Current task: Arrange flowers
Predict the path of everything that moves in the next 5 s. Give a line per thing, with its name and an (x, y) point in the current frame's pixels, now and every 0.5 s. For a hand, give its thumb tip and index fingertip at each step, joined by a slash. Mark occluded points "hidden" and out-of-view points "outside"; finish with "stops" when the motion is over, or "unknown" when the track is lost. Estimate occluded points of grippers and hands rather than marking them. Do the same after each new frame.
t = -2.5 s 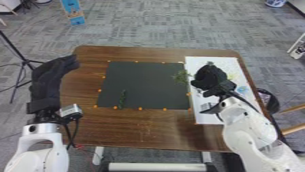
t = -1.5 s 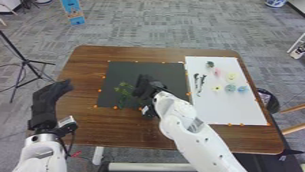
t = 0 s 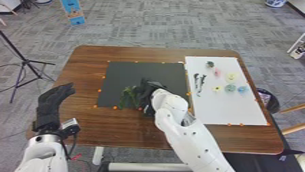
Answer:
bushy green sprig: (133, 97) (134, 97) (135, 98) (136, 98) (137, 98) (138, 98) (140, 98) stops
left hand: (74, 91)/(72, 84) (71, 89)/(69, 82) (69, 86)/(67, 79) (67, 85)/(64, 77) (69, 87)/(67, 79) (70, 88)/(68, 81) (66, 87)/(64, 79) (61, 86)/(60, 78) (55, 86)/(53, 78) (51, 86)/(49, 78) (55, 88)/(54, 80)
right hand: (135, 97)/(136, 90) (129, 97)/(129, 89) (123, 97)/(123, 88) (119, 97)/(118, 87) (122, 101)/(121, 95) (123, 99)/(124, 92) (120, 89)/(122, 82) (118, 79)/(121, 72) (157, 82)/(164, 75) (189, 84)/(199, 77) (191, 84)/(201, 78)

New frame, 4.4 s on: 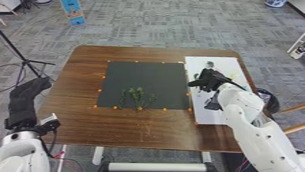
dark forked sprig: (199, 84) (199, 84) (199, 83) (199, 83) (198, 82) (195, 77) (192, 72) (183, 79) (173, 87) (164, 93) (162, 94)
left hand: (50, 86)/(48, 78) (55, 87)/(53, 80) (59, 89)/(58, 82) (62, 90)/(61, 83) stops
right hand: (188, 85)/(198, 77) (190, 84)/(200, 78) (193, 83)/(202, 78) (194, 84)/(202, 79) (194, 84)/(200, 81) (194, 79)/(199, 76) (194, 75)/(198, 71) (184, 82)/(188, 77) (175, 89)/(177, 83) (165, 94)/(167, 88) (160, 89)/(164, 85)

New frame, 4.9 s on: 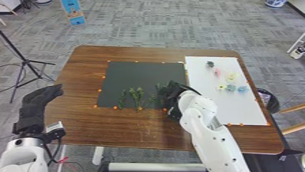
left hand: (62, 92)/(61, 85) (63, 92)/(62, 85) (65, 90)/(64, 83) (65, 90)/(65, 83) (66, 91)/(66, 84) (67, 91)/(66, 84) (67, 91)/(66, 84) (67, 91)/(66, 84) (67, 92)/(66, 84) (55, 88)/(52, 80) (54, 87)/(51, 79)
right hand: (160, 93)/(163, 88) (161, 74)/(169, 70) (158, 81)/(152, 74) (146, 86)/(146, 81) (149, 91)/(148, 86) (149, 92)/(149, 87) (150, 93)/(149, 88) (147, 90)/(146, 85) (167, 67)/(167, 59) (209, 74)/(213, 65) (218, 81)/(221, 70)

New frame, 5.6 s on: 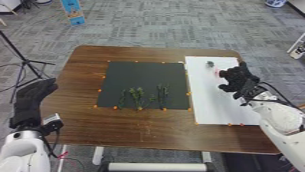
white daisy flower: hidden hidden hidden hidden hidden (167, 75) (144, 72) (121, 75) (107, 84) (103, 89) (102, 92)
left hand: (57, 86)/(55, 79) (59, 87)/(57, 80) (61, 87)/(59, 80) (60, 87)/(58, 79) (53, 86)/(51, 78) (46, 85)/(44, 77) (48, 76)/(46, 69) (54, 82)/(52, 75) (60, 78)/(59, 71) (69, 78)/(68, 71) (77, 79)/(76, 73)
right hand: (219, 86)/(220, 73) (221, 91)/(221, 80) (221, 92)/(220, 84) (213, 89)/(212, 82) (195, 84)/(193, 77) (176, 79)/(174, 72) (146, 75)/(143, 68) (123, 77)/(121, 70) (110, 86)/(107, 79) (106, 90)/(103, 83) (105, 93)/(101, 85)

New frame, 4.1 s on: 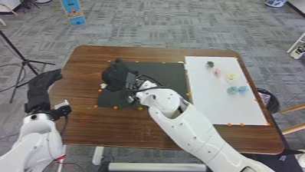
white daisy flower: (104, 86) (103, 89) (102, 93) (109, 100) (111, 102) stops
left hand: (61, 76)/(61, 70) (70, 78)/(69, 72) (79, 80)/(78, 74) (76, 79)/(75, 73) (68, 89)/(68, 83) (63, 94)/(62, 87) (53, 82)/(51, 75) (56, 86)/(54, 79) (66, 81)/(64, 74) (76, 75)/(74, 68) (83, 70)/(82, 63)
right hand: (107, 88)/(104, 81) (106, 91)/(102, 83) (105, 94)/(101, 86) (106, 94)/(102, 85) (112, 95)/(105, 85) (109, 89)/(106, 75) (112, 74)/(115, 67) (89, 102)/(81, 90) (92, 103)/(85, 93) (96, 103)/(90, 95) (99, 101)/(94, 93)

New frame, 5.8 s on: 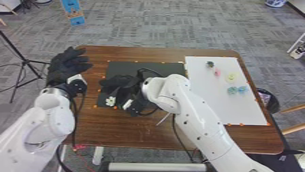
white daisy flower: (111, 101) (111, 101) (111, 101) (111, 101) (112, 102) (116, 99) stops
left hand: (91, 65)/(88, 59) (77, 88)/(78, 82) (66, 94)/(67, 88) (59, 100)/(59, 95) (67, 97)/(68, 91) (71, 96)/(71, 91) (67, 96)/(68, 91) (64, 97)/(64, 91) (60, 97)/(60, 92) (63, 97)/(62, 91) (64, 97)/(63, 91)
right hand: (102, 91)/(100, 83) (106, 91)/(104, 83) (104, 106)/(99, 100) (100, 109)/(94, 104) (100, 105)/(93, 101) (104, 100)/(96, 96) (109, 99)/(104, 95) (114, 98)/(113, 93) (120, 97)/(121, 92) (116, 102)/(114, 98) (113, 105)/(110, 101)

